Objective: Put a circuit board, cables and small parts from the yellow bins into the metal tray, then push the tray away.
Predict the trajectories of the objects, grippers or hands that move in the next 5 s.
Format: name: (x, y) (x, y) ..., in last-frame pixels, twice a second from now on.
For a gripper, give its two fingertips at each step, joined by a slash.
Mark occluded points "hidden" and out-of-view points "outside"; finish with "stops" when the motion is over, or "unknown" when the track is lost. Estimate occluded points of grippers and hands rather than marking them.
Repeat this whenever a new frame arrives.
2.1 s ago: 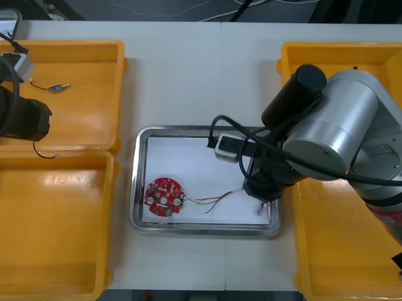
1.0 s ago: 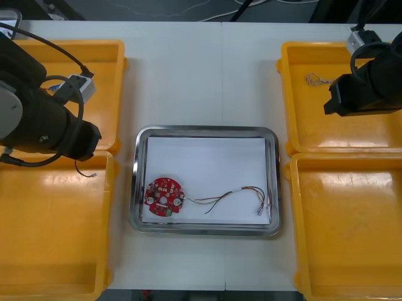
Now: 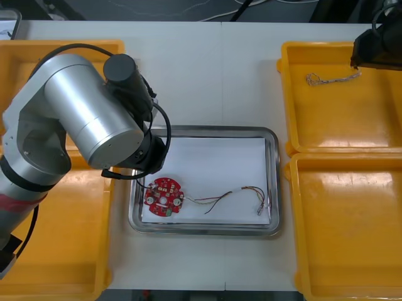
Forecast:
silver motor with wire: (141, 167) (148, 165) (157, 161) (163, 160) stops
grey wire bundle: (332, 78) (332, 78) (332, 78) hidden hidden hidden hidden (340, 90) (339, 101) (330, 109) (330, 109)
robot's left gripper: (147, 161)/(141, 160) (153, 161)/(148, 159) (164, 155)/(159, 154) (166, 158)/(161, 157) (169, 157)/(164, 156) (175, 158)/(157, 154) (172, 154)/(152, 151) (149, 131)/(127, 131) (103, 103)/(80, 107) (59, 97)/(36, 103) (54, 90)/(31, 90)
robot's right gripper: (354, 64)/(376, 67) (335, 56)/(355, 60) (318, 68)/(336, 71) (306, 77)/(323, 80) (312, 79)/(317, 79) (314, 83)/(315, 83) (326, 85)/(326, 85) (338, 98)/(338, 98) (341, 112)/(343, 112) (335, 111)/(355, 113) (339, 111)/(357, 119)

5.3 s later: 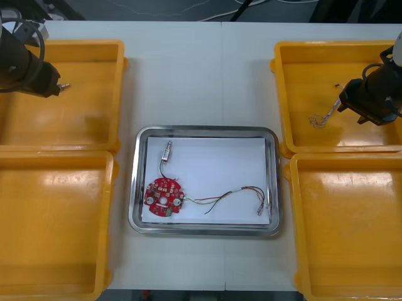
blue motor with wire: (53, 87) (53, 87) (53, 87) (53, 87) (53, 87) (53, 87) (53, 87) (53, 87) (53, 87) (55, 88) (55, 96)
grey wire bundle: (330, 109) (330, 109) (330, 109) (329, 109) (329, 109) (332, 103) (337, 96) (333, 90) (309, 97) (283, 118) (260, 138)
robot's left gripper: (57, 92)/(35, 88) (52, 91)/(32, 84) (42, 83)/(27, 69) (38, 81)/(22, 69) (43, 76)/(30, 60) (53, 84)/(41, 70) (62, 94)/(50, 81) (60, 94)/(51, 84) (57, 91)/(53, 87) (56, 88)/(56, 88) (59, 96)/(59, 96)
robot's right gripper: (340, 111)/(357, 122) (333, 105)/(349, 116) (322, 109)/(337, 120) (318, 108)/(333, 119) (325, 114)/(326, 114) (331, 104)/(331, 105) (339, 94)/(339, 94) (340, 81)/(340, 81) (314, 98)/(314, 97) (289, 124)/(289, 124) (263, 137)/(264, 137)

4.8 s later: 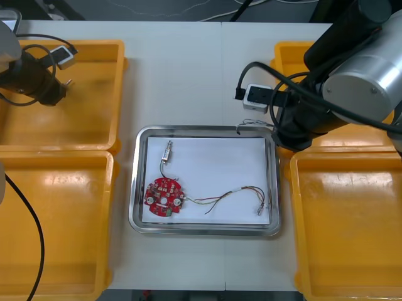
blue motor with wire: (57, 90) (52, 105) (50, 115) stops
grey wire bundle: (270, 129) (245, 151) (232, 163) (229, 166) stops
robot's left gripper: (60, 92)/(60, 91) (55, 106)/(55, 106) (51, 112)/(43, 102) (52, 116)/(41, 103) (61, 116)/(45, 112) (61, 111)/(44, 105) (61, 113)/(43, 106) (60, 113)/(42, 106) (62, 115)/(45, 108) (60, 115)/(55, 113) (60, 116)/(55, 114)
robot's right gripper: (277, 130)/(277, 129) (248, 151)/(248, 151) (237, 160)/(237, 160) (232, 169)/(232, 160) (238, 170)/(238, 151) (251, 151)/(256, 132) (283, 134)/(300, 122) (322, 113)/(345, 109) (352, 120)/(376, 120) (369, 146)/(393, 149) (371, 171)/(395, 175)

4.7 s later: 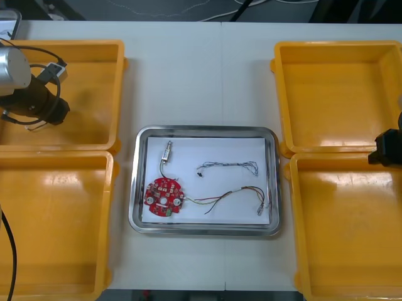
blue motor with wire: (50, 118) (45, 113) (41, 101) (56, 101) (88, 112) (115, 125) (133, 138) (151, 145) hidden hidden hidden
robot's left gripper: (61, 115)/(55, 113) (59, 110)/(53, 107) (52, 100)/(46, 97) (63, 88)/(56, 87) (97, 100)/(90, 100) (123, 120)/(115, 120) (143, 132)/(136, 131) (164, 143)/(157, 142) (167, 152)/(160, 151) (177, 151)/(170, 150) (182, 158)/(176, 157)
robot's right gripper: (370, 161)/(394, 165) (371, 174)/(396, 178) (372, 174)/(396, 178) (371, 174)/(395, 178) stops

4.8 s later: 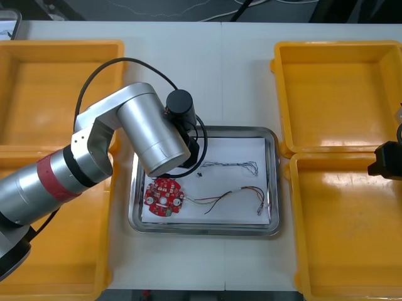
robot's left gripper: (180, 157)/(173, 156) (185, 158)/(179, 157) (187, 158)/(180, 157) (190, 159)/(178, 157) (194, 158)/(175, 156) (190, 151)/(170, 150) (168, 143)/(146, 142) (117, 127)/(92, 129) (77, 135)/(51, 136) (57, 136)/(32, 139) (55, 137)/(30, 139)
robot's right gripper: (370, 173)/(394, 176) (370, 173)/(393, 176) (369, 171)/(392, 174) (369, 171)/(392, 174) (369, 171)/(392, 174) (372, 169)/(395, 172) (372, 168)/(396, 172) (374, 166)/(397, 170) (345, 169)/(367, 168) (295, 198)/(313, 189) (257, 203)/(269, 184)

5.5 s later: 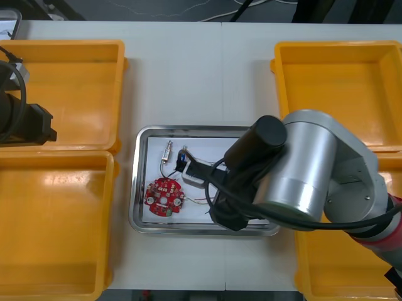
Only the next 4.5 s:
silver motor with wire: (166, 159) (166, 159) (166, 159) (166, 159) (166, 159) (167, 158) (167, 157) (165, 153) (164, 138) (168, 120)
blue motor with wire: (180, 162) (180, 162) (180, 162) (180, 162) (180, 162) (180, 161) (181, 161) (179, 157) (178, 140) (181, 124)
grey wire bundle: (229, 167) (229, 167) (229, 167) (229, 167) (229, 167) (229, 166) (229, 166) (227, 164) (225, 147) (229, 129)
metal tray with white liner: (205, 181) (205, 181) (205, 181) (205, 181) (205, 180) (205, 180) (205, 179) (203, 176) (202, 158) (205, 139)
red circuit board: (164, 197) (164, 197) (164, 197) (164, 197) (164, 197) (164, 196) (165, 195) (163, 191) (162, 174) (166, 155)
multicoloured cable: (230, 196) hidden hidden hidden (230, 196) (230, 196) (231, 196) (228, 193) (226, 175) (229, 156)
robot's right gripper: (216, 214)/(224, 192) (202, 229)/(205, 206) (206, 238)/(207, 215) (211, 239)/(212, 216) (206, 240)/(207, 218) (205, 242)/(207, 219) (206, 234)/(207, 228) (202, 230)/(203, 223) (202, 209)/(202, 203) (206, 187)/(206, 182)

